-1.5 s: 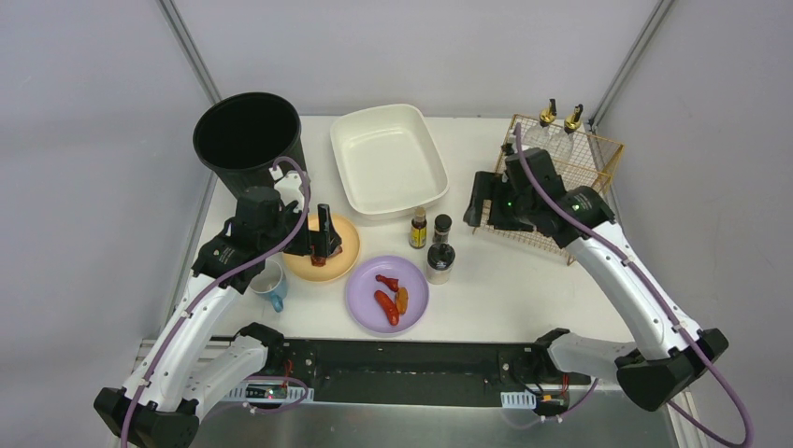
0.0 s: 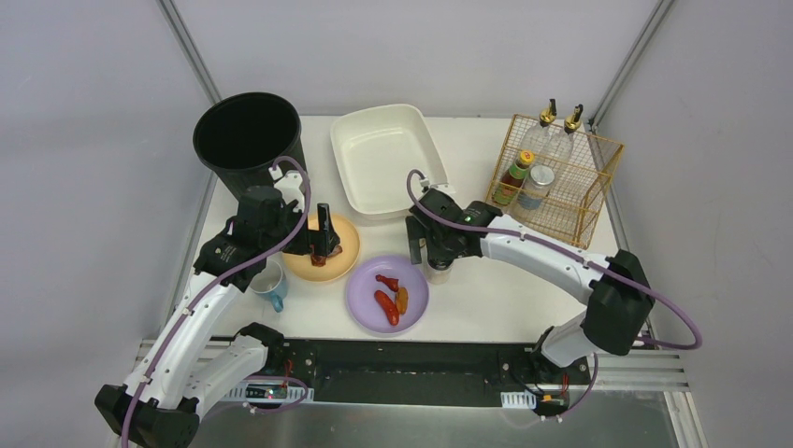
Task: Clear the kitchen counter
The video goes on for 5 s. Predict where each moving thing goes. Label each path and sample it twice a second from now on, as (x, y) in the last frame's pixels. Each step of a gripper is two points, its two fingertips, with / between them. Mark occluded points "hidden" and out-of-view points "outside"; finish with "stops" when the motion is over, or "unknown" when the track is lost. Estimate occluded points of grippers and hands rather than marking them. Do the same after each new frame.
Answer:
glass jar with black lid: (440, 262) (443, 260) (446, 258) (472, 241) (535, 204) (576, 191) (578, 187) (570, 194) (564, 201) stops
robot's right gripper: (418, 257)/(454, 252) (426, 258)/(452, 255) (428, 258)/(452, 255) (453, 232)/(480, 232) (531, 194)/(560, 200) (575, 175)/(602, 187) (579, 165)/(604, 178) (566, 179)/(589, 190) (559, 191)/(580, 203) (558, 188)/(585, 204) (566, 179)/(596, 198)

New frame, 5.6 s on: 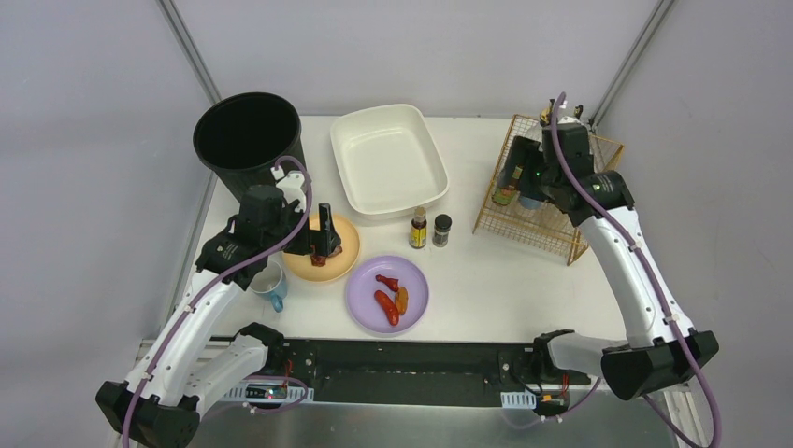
small yellow-label bottle: (419, 229) (419, 229) (419, 229) (419, 229) (419, 229) (415, 228) (414, 215) (470, 198) (509, 191) (509, 199) (503, 202)
robot's right gripper: (500, 178)/(533, 188) (436, 198)/(469, 195) (408, 211)/(439, 204) (402, 218)/(432, 210) (408, 219)/(424, 215) (410, 220)/(420, 217) (411, 204)/(421, 201) (461, 178)/(474, 176) (513, 177)/(525, 178) (511, 187)/(522, 189) (505, 189)/(515, 191)

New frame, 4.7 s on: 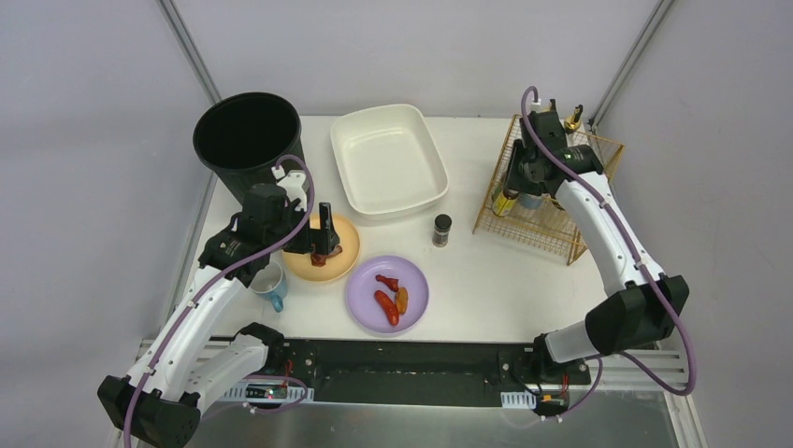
black-capped pepper shaker: (441, 230) (441, 230) (441, 230) (441, 230) (441, 230) (441, 230) (441, 230) (440, 231) (450, 208) (504, 205) (538, 208)
robot's right gripper: (509, 185)/(520, 187) (503, 191)/(514, 193) (498, 186)/(523, 193) (496, 176)/(525, 182) (453, 208)/(486, 209) (430, 211)/(464, 212) (427, 223)/(456, 222) (434, 226)/(448, 225) (443, 204)/(459, 204) (507, 193)/(524, 196) (543, 208)/(559, 215)

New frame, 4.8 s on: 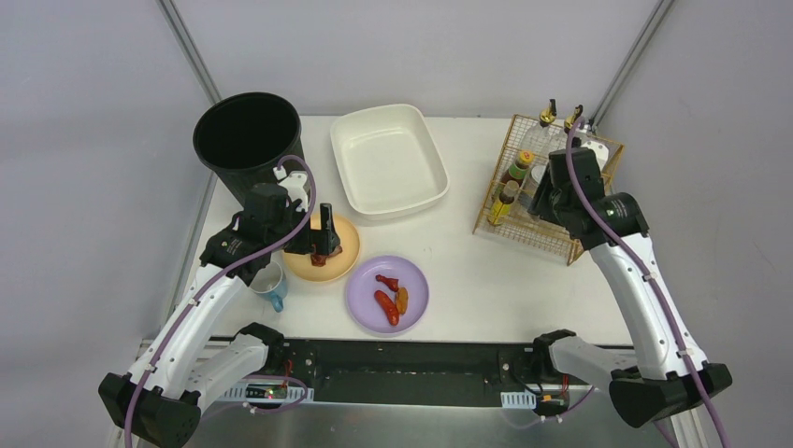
robot's left gripper: (303, 235)/(338, 239) (303, 235)/(338, 239) (303, 235)/(339, 239) (303, 235)/(339, 239) (305, 236)/(340, 240) (319, 248)/(353, 248) (331, 274)/(366, 269) (331, 312)/(366, 301) (338, 320)/(364, 305) (350, 312)/(362, 304) (355, 308)/(355, 308)
robot's right gripper: (539, 203)/(556, 209) (543, 203)/(558, 211) (530, 209)/(545, 216) (523, 210)/(545, 220) (523, 201)/(552, 214) (479, 216)/(508, 223) (446, 260)/(473, 263) (433, 267)/(458, 270) stops

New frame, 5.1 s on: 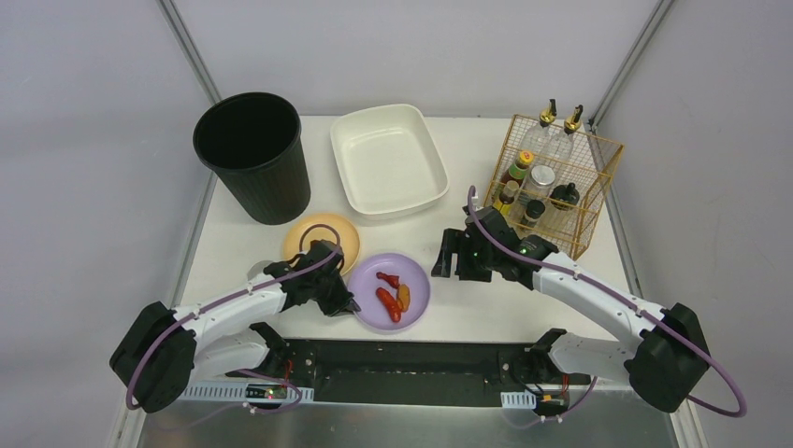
purple plate: (389, 291) (385, 279) (393, 248) (371, 177) (322, 116) (265, 91) (234, 98) (221, 104) (237, 106) (244, 89) (248, 66)
red sausage: (389, 304) (387, 292) (393, 263) (375, 196) (331, 137) (276, 114) (243, 121) (228, 128) (239, 132) hidden hidden
small red drumstick: (389, 278) (385, 266) (393, 234) (370, 165) (321, 108) (264, 93) (241, 106) (228, 115) hidden hidden hidden
orange fried food piece: (404, 296) (401, 285) (409, 255) (390, 185) (345, 124) (290, 102) (264, 114) (248, 124) (247, 130) hidden hidden
robot's left gripper: (355, 307)/(356, 307) (354, 296)/(355, 296) (358, 266)/(358, 265) (337, 199)/(338, 198) (293, 144)/(294, 143) (239, 123)/(240, 122) (201, 124)/(202, 123) (185, 128)/(186, 127) (189, 113)/(190, 113) (221, 96)/(222, 96) (225, 68)/(226, 69)
robot's right gripper: (433, 273)/(458, 276) (440, 270)/(466, 272) (448, 267)/(474, 269) (453, 268)/(479, 271) (453, 274)/(480, 277) (451, 278)/(477, 281) (450, 279)/(476, 282) (448, 278)/(474, 281) (450, 282)/(476, 284) stops

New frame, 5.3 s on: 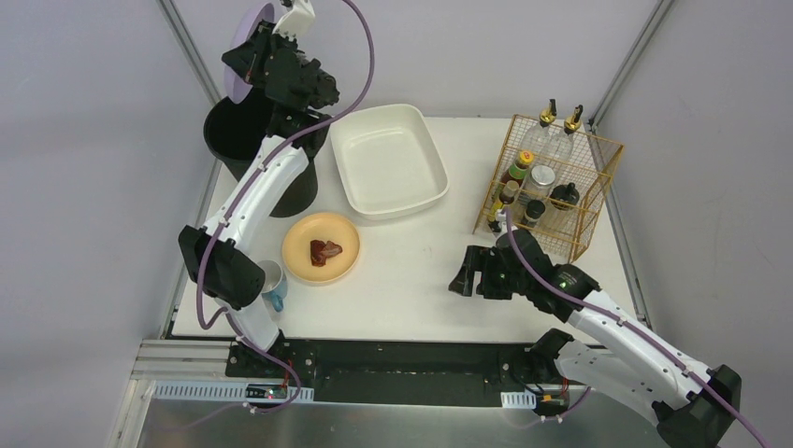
purple plate: (250, 53) (283, 60) (339, 75) (380, 90) (397, 97) (412, 108) (404, 135) (397, 149) (392, 147) (387, 149) (386, 152)
robot's left gripper: (223, 54)/(224, 54) (251, 59)/(252, 59) (286, 76)/(288, 77) (340, 97)/(341, 97) (365, 109)/(366, 109) (378, 126)/(379, 126) (379, 143)/(380, 142) (368, 162)/(369, 161) (370, 166)/(371, 166) (359, 166)/(366, 160) (363, 169)/(376, 158)

